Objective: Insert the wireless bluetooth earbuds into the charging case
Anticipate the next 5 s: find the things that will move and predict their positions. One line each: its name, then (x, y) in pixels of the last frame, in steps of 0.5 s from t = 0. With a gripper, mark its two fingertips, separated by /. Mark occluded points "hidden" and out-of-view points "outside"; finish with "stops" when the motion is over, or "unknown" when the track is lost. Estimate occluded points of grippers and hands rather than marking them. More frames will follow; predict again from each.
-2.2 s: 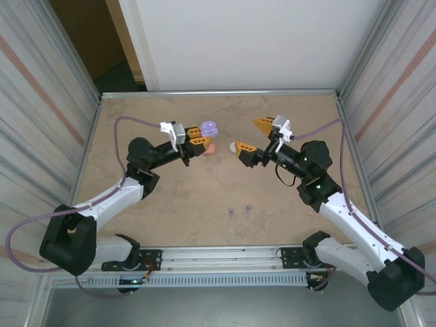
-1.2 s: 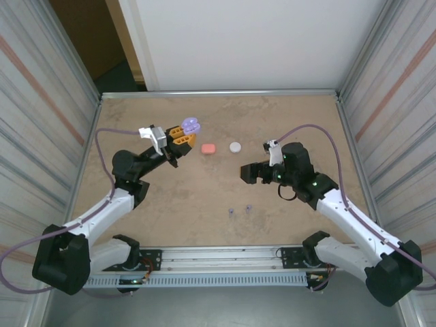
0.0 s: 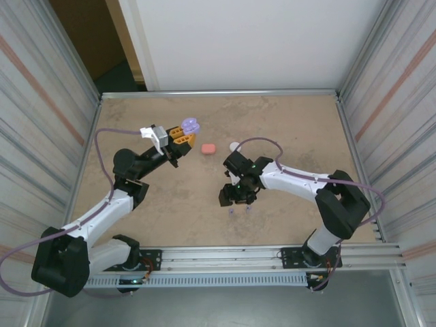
purple charging case: (191, 126) (191, 126) (191, 126) (191, 126) (191, 126) (191, 127) (194, 128) (202, 131) (210, 134) (212, 136) (214, 138)
purple earbud: (231, 212) (231, 212) (231, 212) (231, 212) hidden hidden hidden hidden (232, 139) (226, 139) (218, 139)
robot's left gripper: (191, 131)/(194, 135) (191, 131)/(194, 135) (191, 131)/(194, 135) (191, 131)/(194, 135) (191, 131)/(194, 135) (191, 131)/(194, 135) (193, 133)/(196, 136) (202, 135)/(204, 139) (210, 138)/(212, 142) (214, 141)/(215, 145) (217, 144)/(217, 149)
robot's right gripper: (224, 204)/(236, 203) (224, 209)/(235, 208) (227, 210)/(236, 209) (227, 211)/(234, 209) (229, 211)/(233, 210) (229, 207)/(231, 206) (235, 179)/(238, 178) (239, 150)/(242, 148) (234, 139)/(237, 137) (223, 136)/(226, 132) (215, 136)/(217, 132)

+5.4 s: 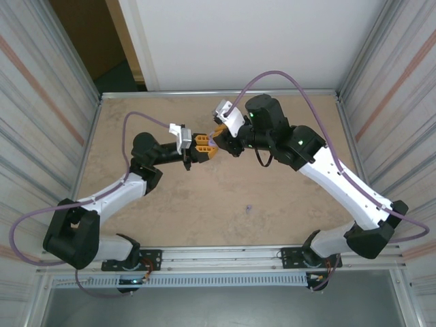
robot's right gripper: (214, 135)/(216, 132) (214, 136)/(216, 133) (214, 137)/(216, 134) (214, 138)/(216, 134) (213, 139)/(216, 134) (212, 141)/(216, 133) (221, 135)/(228, 128) (219, 140)/(225, 136) (213, 137)/(221, 132) (212, 137)/(219, 132) (210, 137)/(217, 132)

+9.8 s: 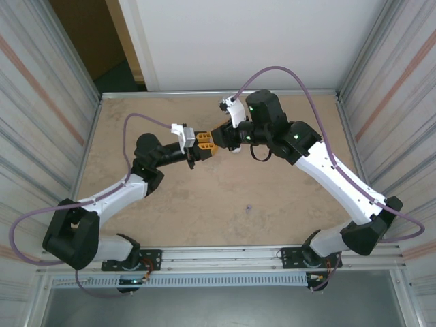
purple charging case: (216, 135) (216, 135) (216, 135) (218, 137) (220, 139) (220, 139) (220, 139) (219, 138) (215, 135) (211, 133) (207, 132)
robot's left gripper: (217, 140)/(219, 145) (217, 140)/(218, 144) (217, 140)/(218, 144) (218, 140)/(219, 145) (221, 144)/(222, 148) (221, 143)/(222, 148) (221, 143)/(222, 147) (221, 143)/(222, 147) (219, 140)/(221, 144) (208, 135)/(210, 139) (206, 136)/(208, 140)
robot's right gripper: (211, 134)/(215, 130) (214, 134)/(217, 132) (217, 136)/(219, 135) (218, 137)/(225, 132) (215, 135)/(233, 123) (212, 134)/(231, 121) (217, 135)/(232, 125) (217, 135)/(233, 125) (240, 134)/(257, 128) (256, 160)/(268, 158) (252, 194)/(263, 193)

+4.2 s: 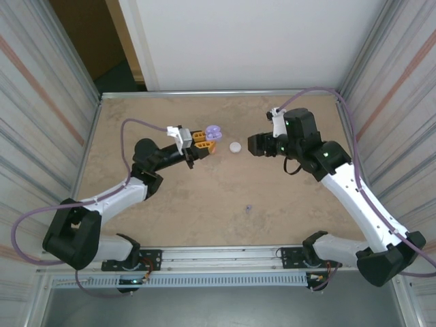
robot's right gripper: (250, 141)/(267, 137) (256, 177)/(267, 177) (250, 199)/(261, 198) (245, 204)/(255, 204) (245, 207)/(253, 207) (244, 207)/(251, 207) (247, 207)/(251, 207) (246, 206)/(250, 205) (244, 178)/(248, 178) (244, 149)/(248, 148) (231, 133)/(234, 132)

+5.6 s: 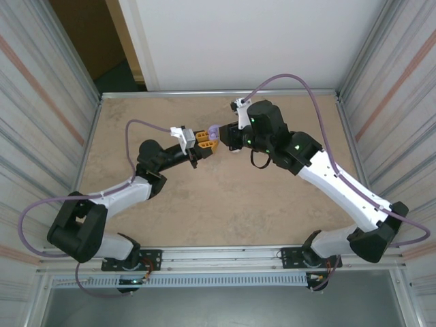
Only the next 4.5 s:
purple charging case: (215, 133) (215, 133) (215, 133) (215, 133) (215, 132) (205, 127) (198, 127) (200, 131) (209, 135) (211, 134)
purple earbud: (212, 136) (212, 136) (212, 136) (212, 136) (212, 135) (203, 129) (195, 128) (197, 133) (206, 137) (206, 136)
purple earbud: hidden hidden hidden hidden (219, 133) (210, 127) (202, 127) (205, 132) (213, 136) (214, 136)
robot's left gripper: (216, 137)/(218, 142) (216, 137)/(218, 142) (216, 137)/(218, 142) (216, 137)/(218, 141) (216, 137)/(218, 141) (206, 131)/(208, 135) (197, 130)/(199, 134) (200, 135)/(201, 139) (210, 139)/(211, 144) (212, 139)/(212, 144)
robot's right gripper: (221, 129)/(225, 128) (219, 129)/(223, 127) (219, 129)/(223, 128) (217, 131)/(223, 129) (226, 125)/(237, 122) (244, 133)/(258, 130) (254, 134)/(269, 131) (244, 130)/(252, 127) (227, 134)/(232, 126) (217, 138)/(222, 128)

